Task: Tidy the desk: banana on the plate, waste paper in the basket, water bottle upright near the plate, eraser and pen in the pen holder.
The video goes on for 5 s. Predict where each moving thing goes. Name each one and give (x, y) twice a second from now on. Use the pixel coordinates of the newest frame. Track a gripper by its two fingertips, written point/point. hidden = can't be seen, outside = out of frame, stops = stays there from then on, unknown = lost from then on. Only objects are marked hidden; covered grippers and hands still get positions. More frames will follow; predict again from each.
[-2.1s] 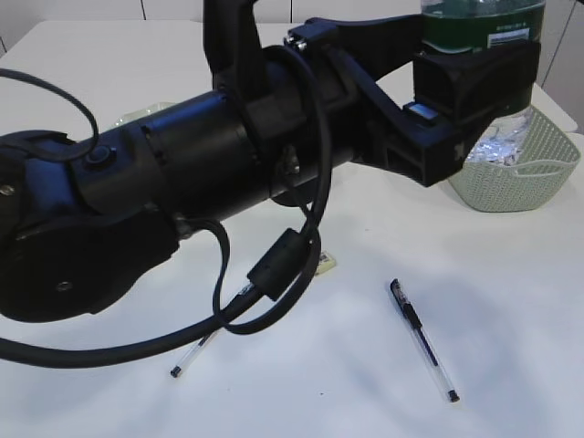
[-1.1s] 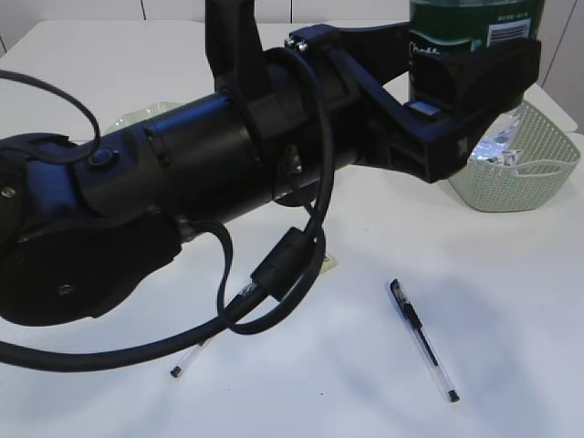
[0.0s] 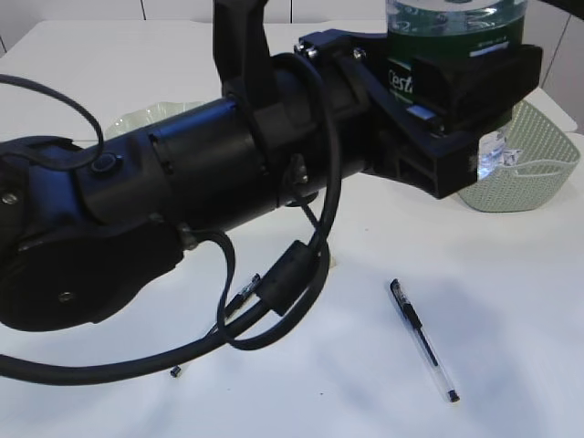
clear water bottle with green label: (455, 53) (453, 53) (451, 54) (442, 60) (366, 35) (288, 8) (189, 2) (65, 30) (41, 69) (20, 108) (32, 123)
robot's left gripper: (468, 49)/(534, 62) (470, 49)/(531, 60) (472, 50)/(530, 62) (467, 60)/(523, 73) (408, 42)/(455, 52) (301, 9)/(338, 13) outside (79, 33)/(108, 30) outside/(30, 52) (24, 132)/(54, 130) (47, 148)/(75, 146)

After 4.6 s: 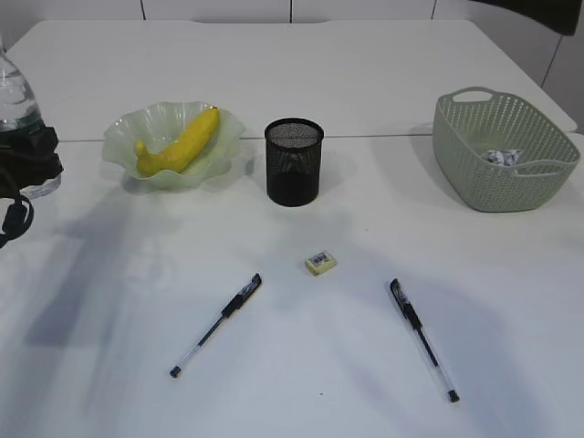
clear water bottle with green label: (15, 119) (38, 125) (60, 136) (75, 161) (79, 167) (74, 180) (76, 184) stops
robot's left gripper: (29, 141)/(59, 138) (52, 151)/(80, 149) (74, 157)/(100, 157) (87, 180)/(112, 181) (94, 186)/(118, 187) (92, 196)/(121, 197) (92, 219)/(127, 220) (83, 203)/(121, 204) (53, 177)/(96, 179) outside/(37, 73) outside

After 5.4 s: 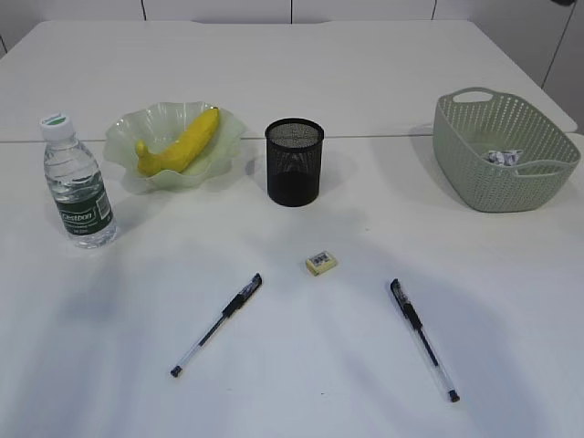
small yellow eraser: (320, 263) (320, 263) (320, 263) (320, 263) (320, 263) (320, 263) (320, 263) (321, 263) (321, 263) (322, 264) (321, 250)
robot's right gripper: outside (421, 16)/outside (345, 121)/(386, 111) (315, 192)/(348, 181) (322, 236)/(353, 224) (317, 259)/(347, 247) (306, 253)/(337, 243) (306, 258)/(336, 248) (303, 262)/(334, 252) (303, 274)/(333, 263) (310, 271)/(326, 265)

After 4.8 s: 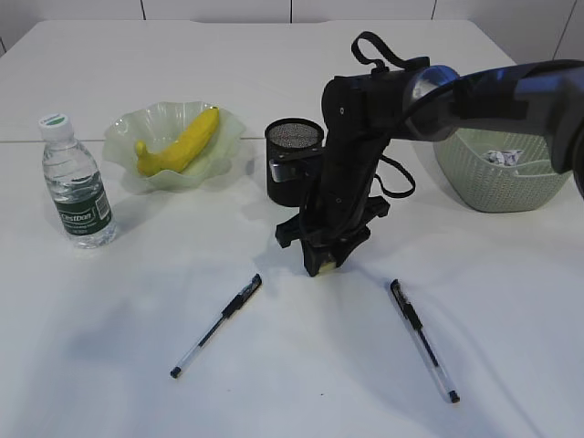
small yellow eraser: (323, 264) (315, 220) (308, 176) (300, 131) (294, 129) (287, 167) (286, 181) stops
robot's right gripper: (308, 272)/(330, 264) (310, 270)/(325, 265) (301, 196)/(317, 191) (282, 122)/(298, 117) (283, 129)/(297, 123) (282, 125)/(304, 116) (282, 122)/(306, 112) (318, 136)/(345, 126) (338, 156)/(367, 145) (433, 298)/(463, 281) (428, 346)/(463, 341)

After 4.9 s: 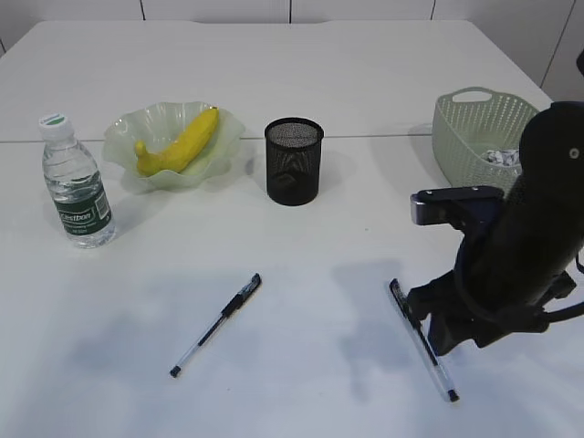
black and clear gel pen: (423, 339) (423, 339) (423, 339) (405, 345) (406, 344) (408, 344) (409, 343) (398, 304) (360, 209) (323, 99) (301, 60)
robot's right gripper: (438, 356)/(473, 349) (405, 317)/(441, 315) (394, 319)/(428, 315) (384, 336)/(415, 330) (382, 336)/(413, 329) (391, 334)/(406, 331) (397, 332)/(401, 331) (385, 295)/(389, 294) (349, 200)/(353, 199) (315, 90)/(319, 89) (293, 40)/(297, 40)

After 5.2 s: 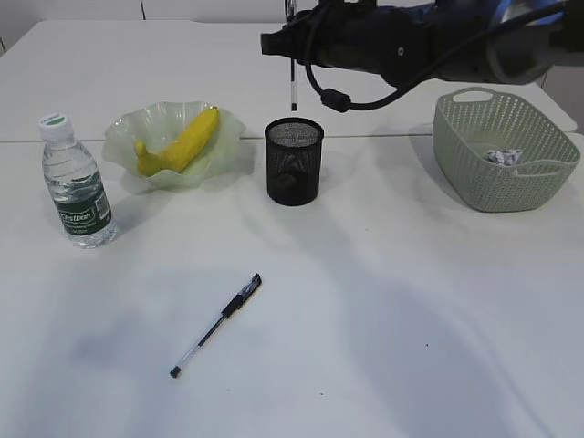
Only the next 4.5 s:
black and clear gel pen: (292, 44) (290, 86) (292, 121) (292, 140) stops
robot's left gripper: outside outside outside outside outside outside outside outside (62, 51)/(97, 60) (202, 210)/(230, 229)
robot's right gripper: (286, 39)/(289, 39) (283, 87)/(286, 86) (287, 103)/(290, 102) (280, 105)/(297, 102) (292, 99)/(311, 95) (354, 122)/(374, 117) (387, 181)/(408, 175) (462, 286)/(485, 277) (486, 282)/(509, 272) (529, 289)/(553, 278)

